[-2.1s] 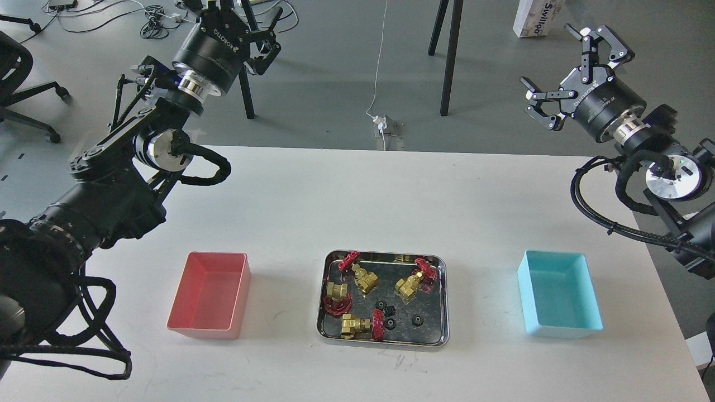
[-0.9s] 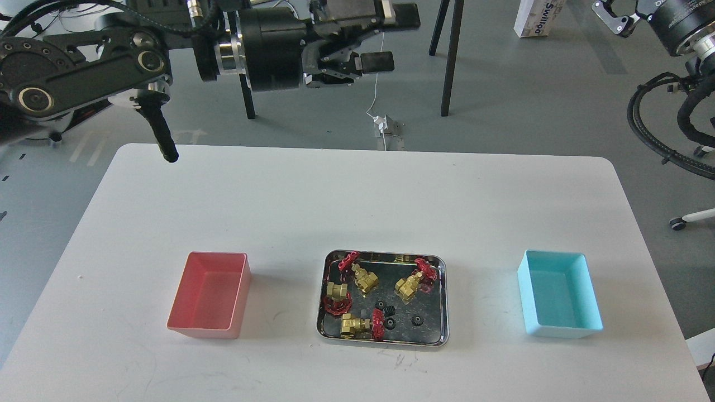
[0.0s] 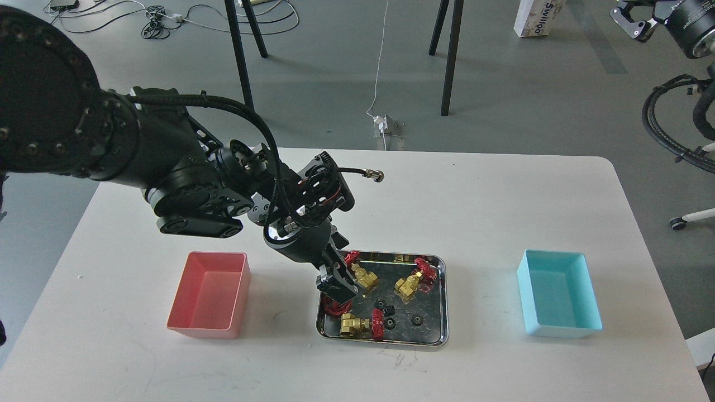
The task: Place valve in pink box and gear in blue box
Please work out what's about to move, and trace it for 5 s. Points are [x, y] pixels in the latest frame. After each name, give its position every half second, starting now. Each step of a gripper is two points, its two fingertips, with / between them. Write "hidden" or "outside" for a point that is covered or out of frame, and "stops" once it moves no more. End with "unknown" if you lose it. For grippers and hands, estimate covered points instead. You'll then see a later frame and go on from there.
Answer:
brass valve with red handwheel: [336, 298] [336, 298] [336, 298] [337, 298] [338, 298] [338, 296] [343, 289] [351, 272] [282, 225] [229, 256] [209, 274]
robot's left gripper: [350, 292]/[333, 251] [350, 303]/[333, 266] [346, 304]/[330, 271] [339, 302]/[327, 278] [334, 304]/[324, 283] [334, 301]/[328, 287] [337, 296]/[333, 288] [347, 279]/[344, 270] [264, 221]/[260, 213] [217, 270]/[213, 262] [198, 284]/[194, 276]
robot's right gripper: outside outside outside/[574, 1] outside/[572, 13] outside/[572, 17] outside/[570, 27] outside/[570, 31] outside/[569, 21] outside outside outside

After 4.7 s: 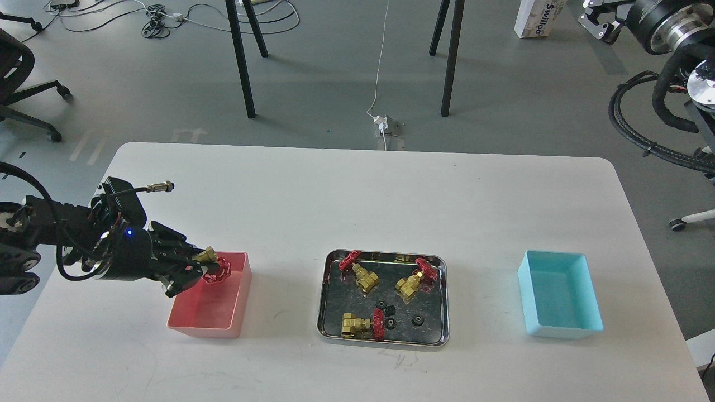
brass valve with red handwheel: [211, 265] [207, 283] [205, 299] [203, 312] stops
robot's left gripper: [207, 272]/[202, 264] [201, 295]/[196, 286] [205, 301]/[197, 285] [213, 271]/[194, 246] [262, 50]/[250, 79] outside/[318, 18] outside/[351, 48] [327, 8]/[362, 64] [327, 12]/[363, 68] [325, 23]/[360, 77] [326, 25]/[360, 79]
robot's right gripper: outside outside outside/[581, 11] outside/[580, 12] outside/[527, 31] [438, 210]/[475, 217] [438, 315]/[461, 295] [414, 316]/[434, 294] [404, 321]/[421, 301] [402, 329]/[418, 311] [411, 328]/[426, 311]

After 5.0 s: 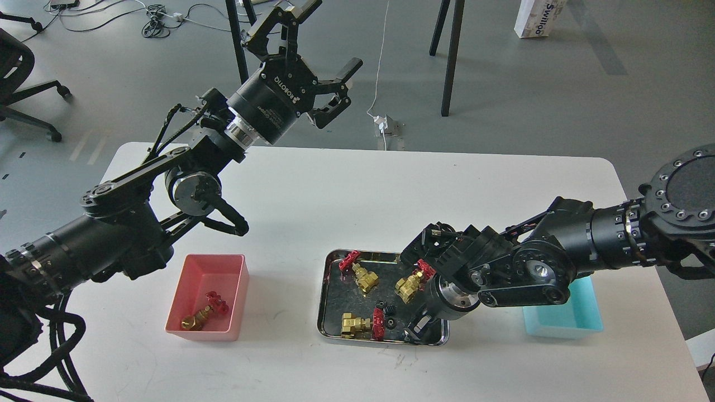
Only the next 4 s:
small black gear: hidden hidden hidden hidden hidden [583, 281] [573, 288] [563, 288] [561, 286]
robot's left gripper: [326, 25]/[360, 79] [326, 26]/[360, 80] [326, 26]/[361, 80] [326, 28]/[360, 82] [332, 30]/[367, 84] [348, 37]/[381, 90] [350, 39]/[382, 92] [319, 36]/[350, 86] [199, 26]/[238, 66]
robot's right gripper: [412, 328]/[427, 311] [414, 325]/[426, 312] [414, 320]/[421, 312] [414, 316]/[417, 313] [437, 248]/[441, 246] [592, 273]/[597, 272] [557, 277]/[601, 280] [522, 166]/[550, 197] [570, 0]/[516, 45]

